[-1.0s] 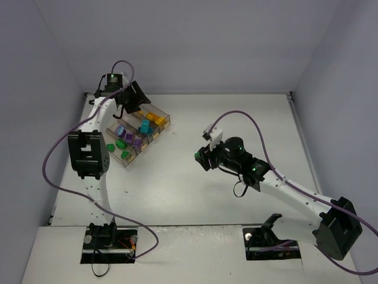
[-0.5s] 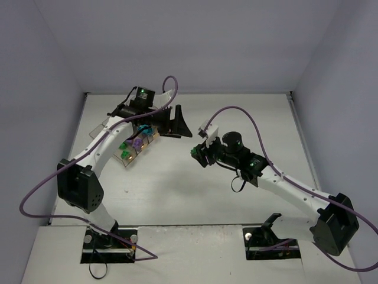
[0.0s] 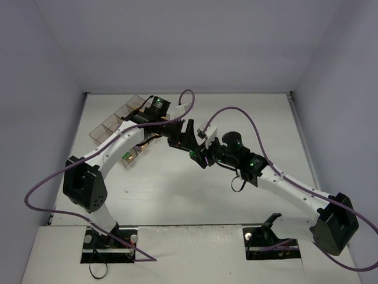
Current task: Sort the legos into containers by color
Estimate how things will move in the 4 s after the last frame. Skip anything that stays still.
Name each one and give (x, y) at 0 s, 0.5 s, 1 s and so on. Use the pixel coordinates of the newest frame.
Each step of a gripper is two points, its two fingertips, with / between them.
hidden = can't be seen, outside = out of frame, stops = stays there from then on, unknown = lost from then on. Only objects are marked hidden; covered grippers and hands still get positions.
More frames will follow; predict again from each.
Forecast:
green lego brick: (193, 153) (193, 153) (183, 148) (144, 134) (111, 138) (109, 140) (108, 142) stops
robot's left gripper: (192, 151)/(200, 151) (197, 153)/(199, 153) (195, 152)/(198, 152) (140, 133)/(144, 132) (108, 137)/(112, 135) (103, 140)/(115, 133) (79, 122)/(96, 113) (56, 133)/(78, 122) (54, 129)/(76, 118)
robot's right gripper: (191, 156)/(196, 149) (191, 156)/(196, 150) (189, 159)/(202, 144) (194, 157)/(210, 145) (194, 157)/(210, 145) (199, 152)/(216, 143) (219, 101)/(243, 99) (240, 91)/(266, 92) (246, 96)/(273, 96)

